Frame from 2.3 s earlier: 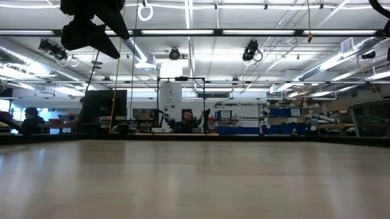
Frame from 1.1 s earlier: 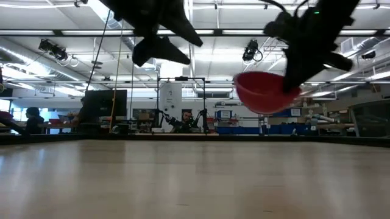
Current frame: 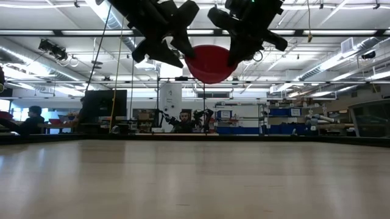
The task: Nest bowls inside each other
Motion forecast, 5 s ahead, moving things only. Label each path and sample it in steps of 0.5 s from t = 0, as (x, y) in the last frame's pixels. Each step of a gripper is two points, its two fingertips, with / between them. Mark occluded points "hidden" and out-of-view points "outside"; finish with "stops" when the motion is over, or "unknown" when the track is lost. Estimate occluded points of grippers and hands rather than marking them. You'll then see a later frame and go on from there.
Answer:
red bowl: (211, 64) (181, 70) (151, 75) (21, 21) hidden hidden hidden hidden hidden hidden hidden
robot's left gripper: (182, 64)/(194, 58) (185, 65)/(186, 65) (146, 76)/(146, 76) (31, 43)/(30, 42) outside outside outside outside outside outside (125, 20)/(125, 20)
robot's right gripper: (229, 66)/(231, 67) (219, 64)/(223, 65) (225, 21)/(233, 31) (249, 19)/(256, 27) (248, 23)/(256, 32) (248, 24)/(256, 32) (245, 11)/(250, 23) outside outside outside outside

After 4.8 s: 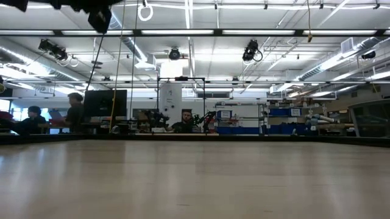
robot's left gripper: outside (124, 33)/(124, 33) (105, 36)/(105, 36) (104, 45)/(104, 45) (105, 50)/(105, 50) (105, 52)/(105, 52) (106, 61)/(106, 61) (105, 67)/(105, 67) (101, 43)/(101, 43) (96, 26)/(96, 26) (96, 26)/(96, 26)
robot's right gripper: outside outside outside (321, 16)/(321, 16) (318, 21)/(318, 21) (316, 34)/(315, 34) (314, 37)/(313, 38) (315, 36)/(313, 38) (316, 42)/(314, 43) (316, 48)/(314, 49) (316, 47)/(314, 49)

